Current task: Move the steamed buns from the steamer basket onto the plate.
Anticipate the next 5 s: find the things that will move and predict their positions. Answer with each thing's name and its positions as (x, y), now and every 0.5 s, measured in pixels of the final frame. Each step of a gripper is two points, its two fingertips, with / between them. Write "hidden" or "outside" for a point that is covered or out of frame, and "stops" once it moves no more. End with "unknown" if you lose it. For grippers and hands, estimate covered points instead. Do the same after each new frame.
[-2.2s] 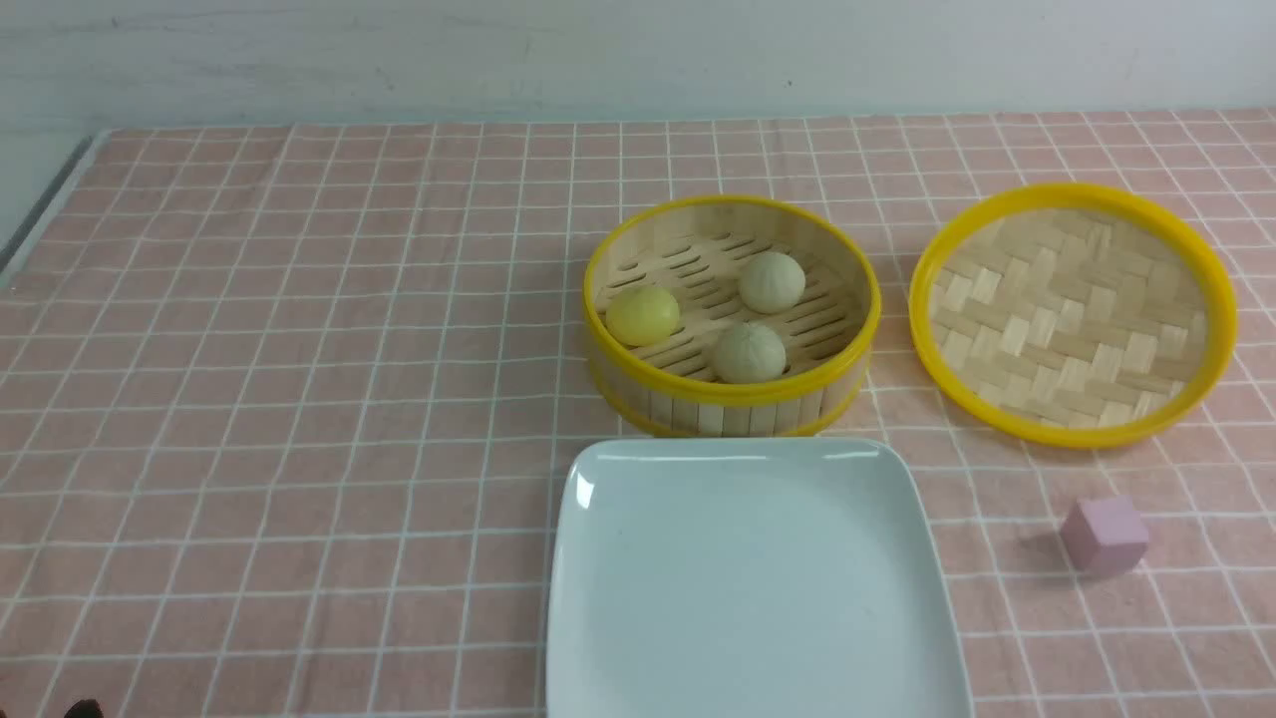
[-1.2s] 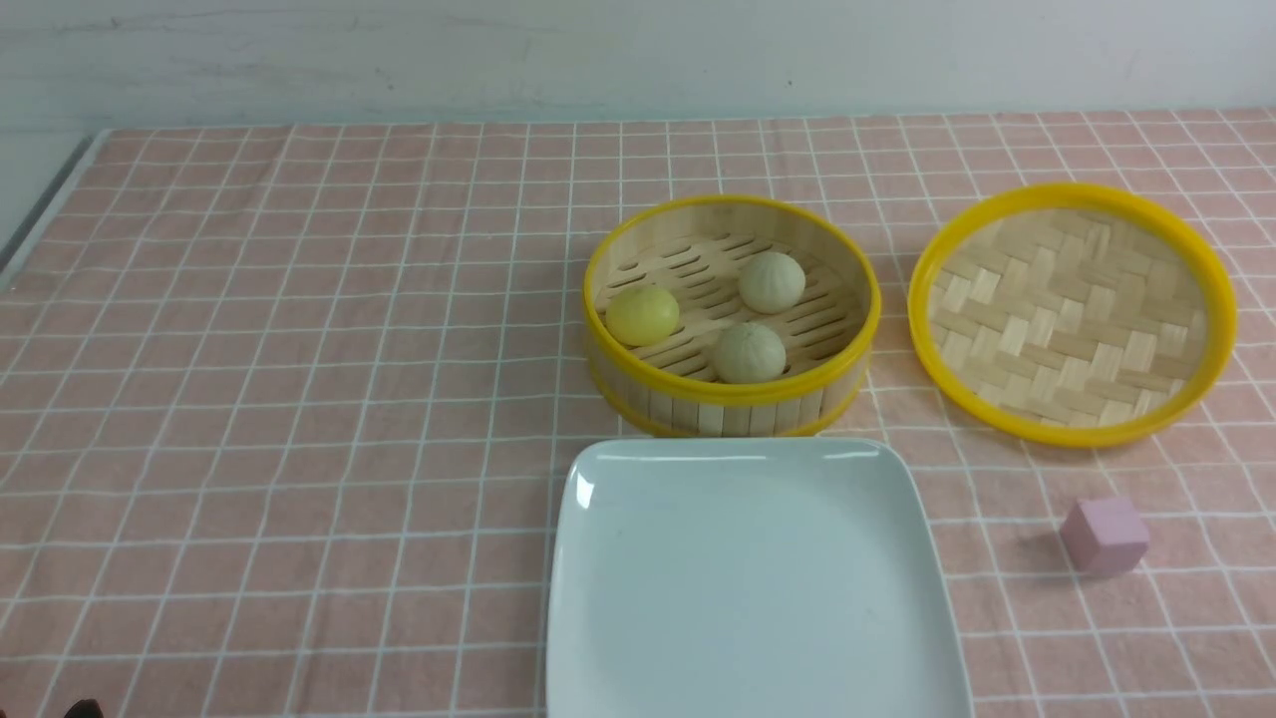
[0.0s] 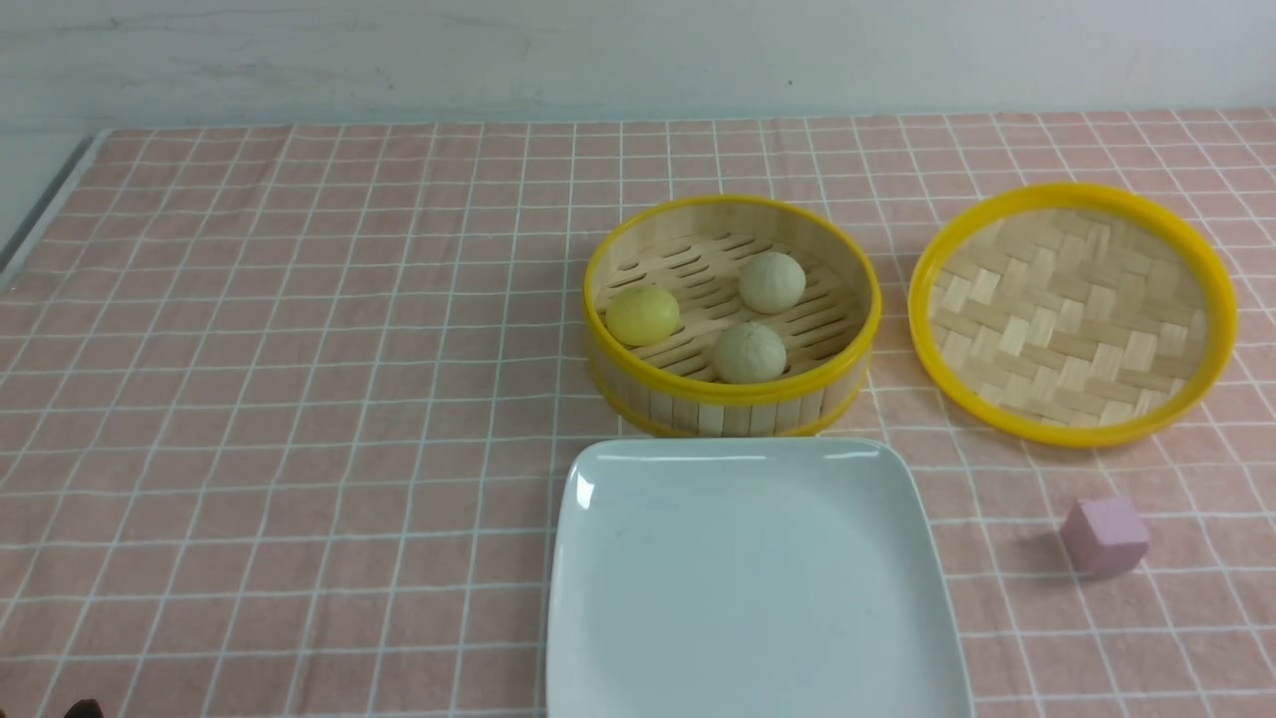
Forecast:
robot's left gripper: outside outside outside outside outside/(61, 623) outside outside outside/(72, 485) (281, 343)/(343, 367) (270, 305)/(334, 332) (186, 249)/(261, 259)
robot's right gripper: outside outside outside outside outside outside outside (1243, 354)/outside (1232, 330)/outside (1231, 332)/outside (1204, 336)/(1255, 300)

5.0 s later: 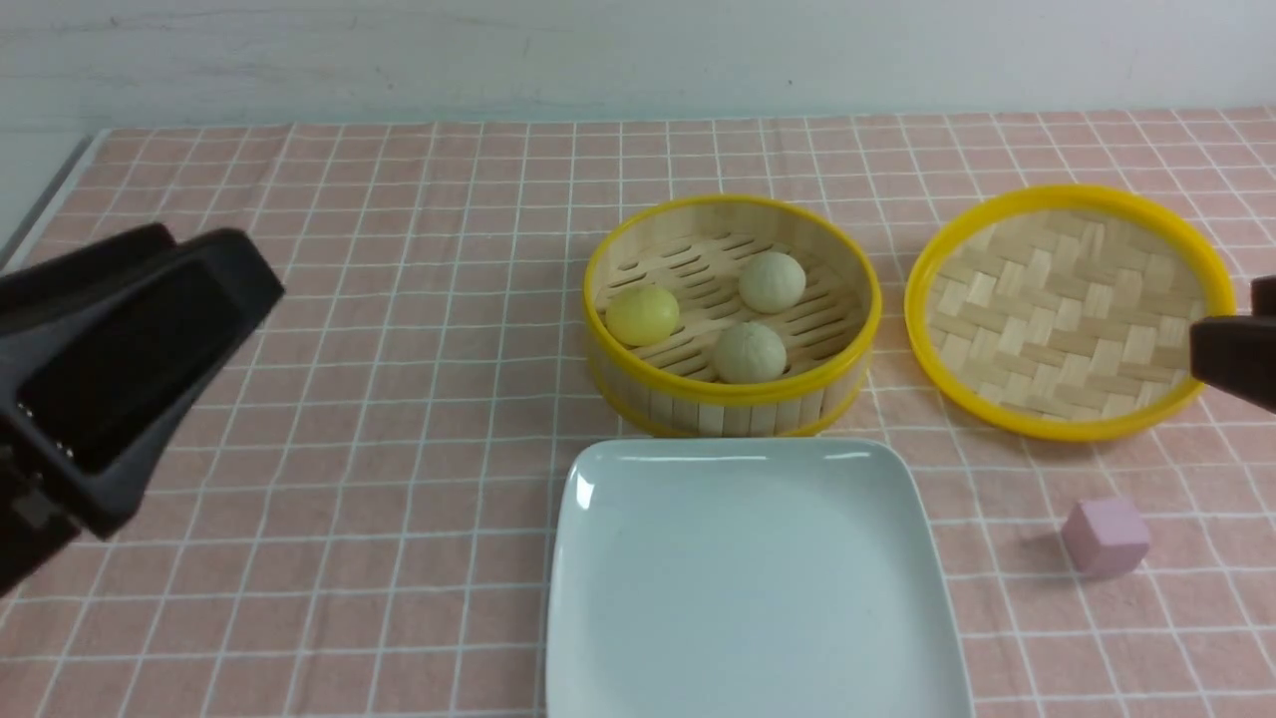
white steamed bun: (772, 281) (772, 281) (772, 281) (772, 281) (771, 280) (769, 275) (767, 270) (796, 238) (853, 184) (860, 235) (862, 422)
robot's left gripper: (186, 249)/(261, 259) (183, 255)/(271, 256) (266, 188)/(348, 214) (272, 227)/(351, 263) (269, 216)/(348, 238) (269, 216)/(348, 238) (269, 216)/(348, 238) (268, 216)/(348, 237) (268, 212)/(347, 233) (270, 200)/(350, 220) (275, 200)/(354, 220)
robot's right gripper: (1204, 336)/(1255, 300) (1125, 207)/(1170, 177) (956, 198)/(988, 163) (818, 250)/(844, 218) (773, 250)/(799, 221) (763, 296)/(789, 269) (771, 275)/(776, 270) (768, 189)/(769, 187) (859, 167)/(860, 166) (858, 187)/(859, 185) (887, 439)/(889, 438)

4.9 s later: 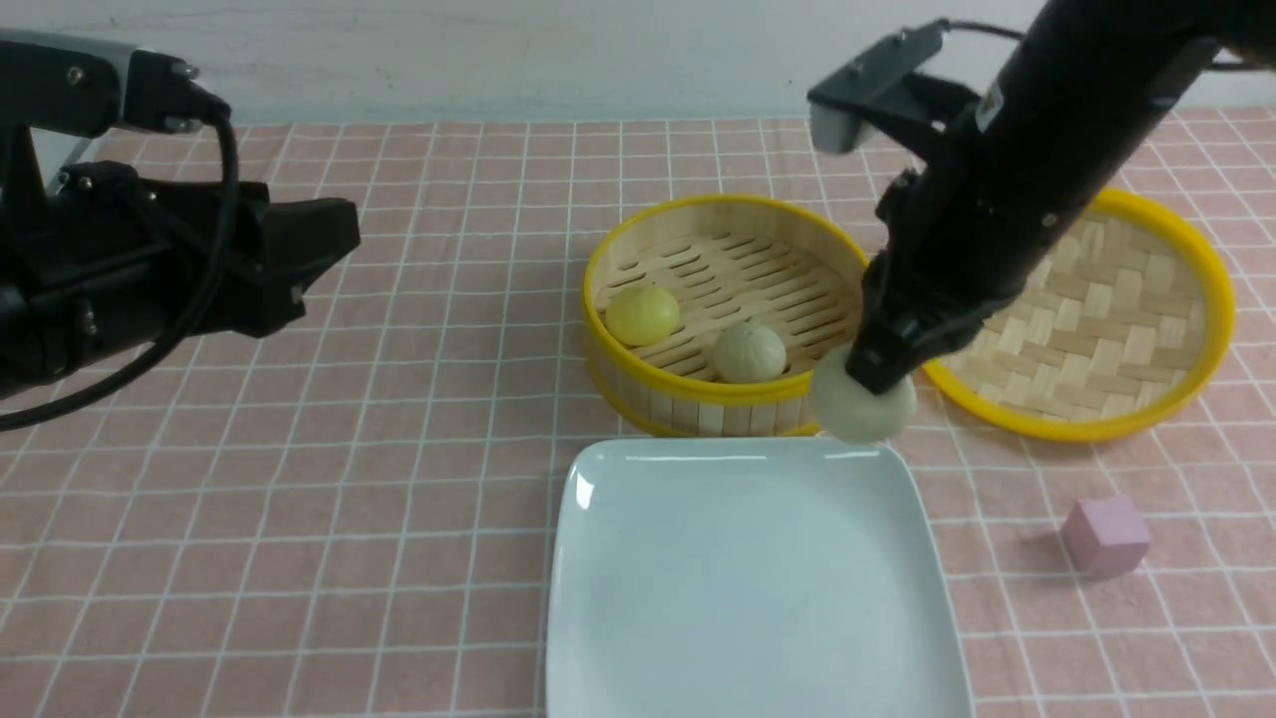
white steamed bun: (863, 395) (860, 496) (846, 514) (860, 540) stops
white steamed bun: (748, 353) (748, 353) (748, 353) (748, 353) (748, 353) (748, 353) (748, 353) (748, 353) (752, 354) (760, 355) (784, 304)
robot's left gripper: (274, 200)/(353, 220) (276, 200)/(355, 220) (277, 200)/(356, 220) (277, 200)/(356, 219) (326, 213)/(398, 237) stops
robot's right gripper: (861, 364)/(863, 362) (861, 490)/(863, 488) (830, 506)/(844, 489) (840, 300)/(909, 239) (1017, 152)/(1103, 99) (891, 233)/(961, 189) (762, 273)/(817, 239) (710, 330)/(758, 306) (713, 347)/(758, 320) (739, 361)/(761, 345) (773, 298)/(776, 296)

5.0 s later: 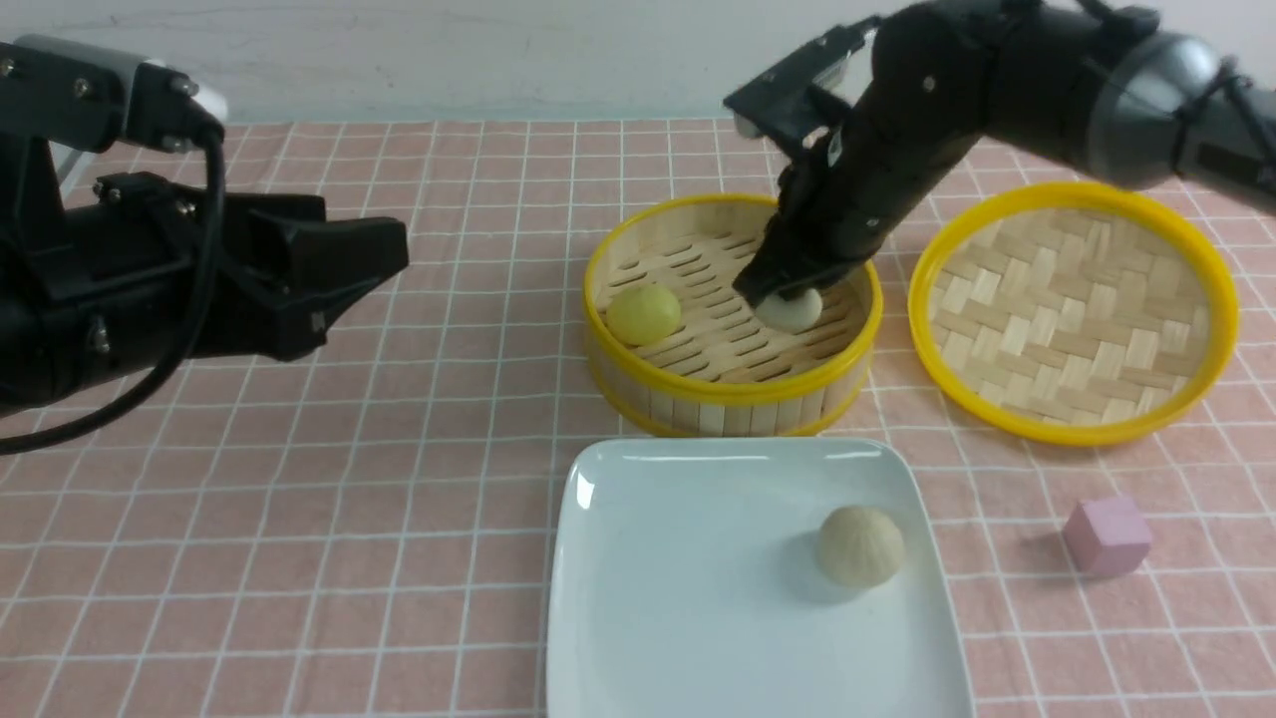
white steamed bun: (786, 299) (879, 229) (809, 263) (817, 511) (762, 507) (752, 534) (742, 549) stops
robot's left gripper: (330, 217)/(402, 242) (330, 217)/(402, 242) (329, 216)/(401, 241) (329, 216)/(401, 240) (326, 213)/(398, 237) (324, 213)/(397, 237) (326, 213)/(398, 237) (345, 230)/(414, 260) (345, 231)/(414, 261) (343, 208)/(413, 240) (350, 179)/(419, 205)
robot's right gripper: (778, 280)/(780, 278) (876, 210)/(879, 208) (810, 244)/(813, 242) (816, 494)/(818, 492) (756, 493)/(758, 491) (745, 513)/(749, 509) (724, 517)/(760, 479) (768, 171)/(825, 120) outside outside outside

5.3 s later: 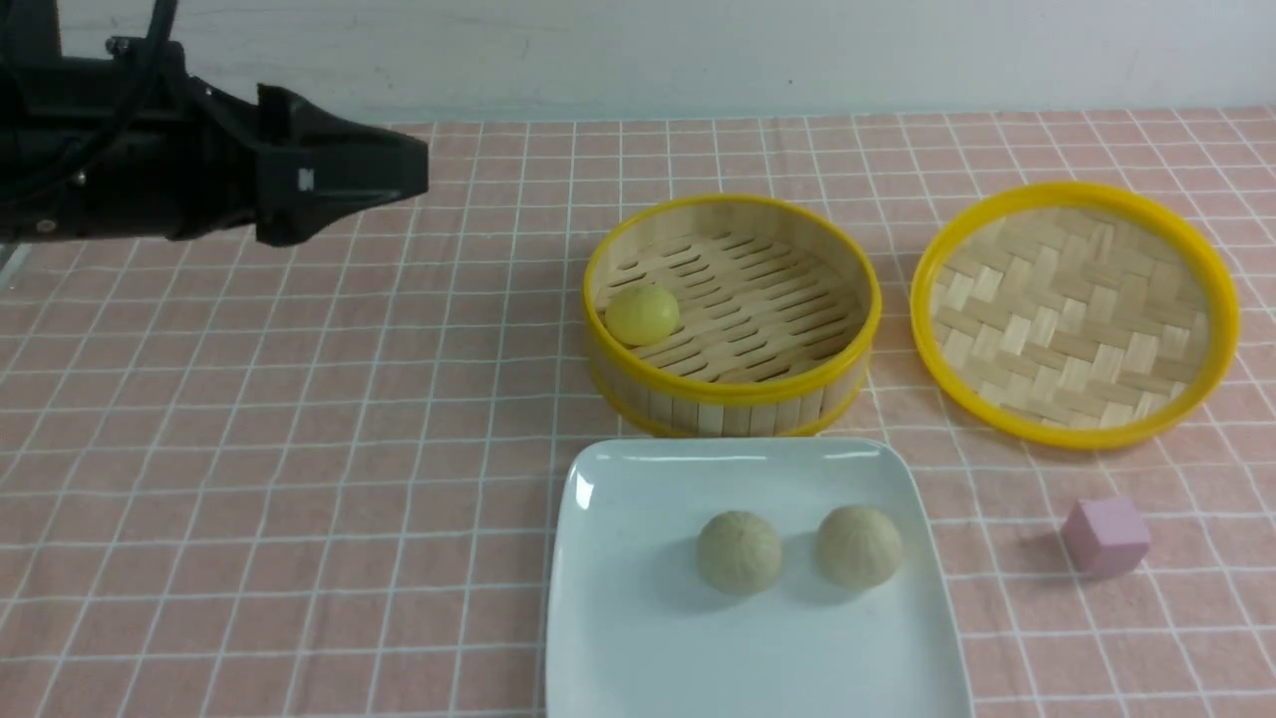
robot's left gripper: (363, 155)/(427, 168) (503, 155)/(561, 186) (569, 238)/(625, 265) (590, 251)/(644, 268) (516, 155)/(572, 181) (561, 170)/(611, 208) (590, 240)/(630, 280) (656, 256)/(691, 303) (643, 278)/(674, 325) (640, 290)/(667, 336) (633, 273)/(638, 281)

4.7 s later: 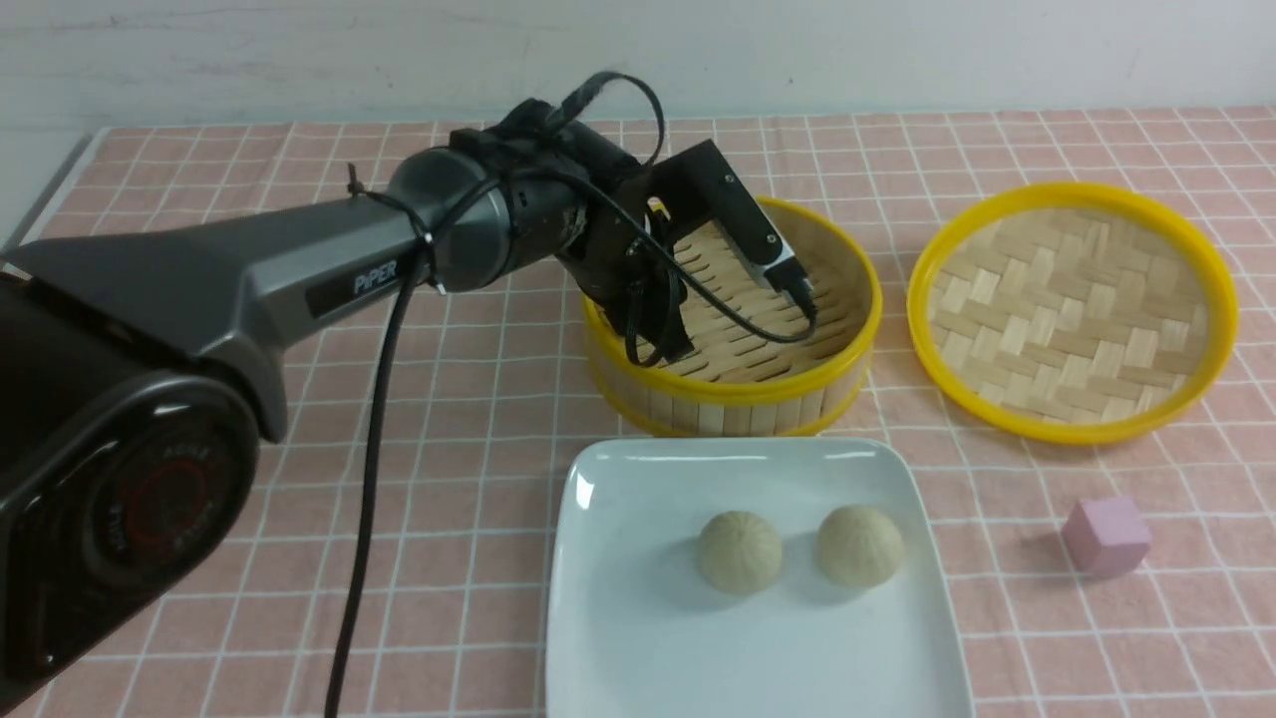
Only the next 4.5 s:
yellow steamed bun: hidden hidden hidden hidden (610, 401) (614, 432) (622, 485) (629, 538) (635, 558) (648, 580)
robot's left gripper: (632, 276)/(655, 309) (637, 272)/(638, 274) (627, 262)/(628, 264) (575, 165)/(577, 167) (613, 285)/(615, 286) (632, 458)/(634, 459) (638, 496)/(640, 497) (645, 517)/(648, 519) (640, 518)/(663, 534) (643, 434)/(688, 462)

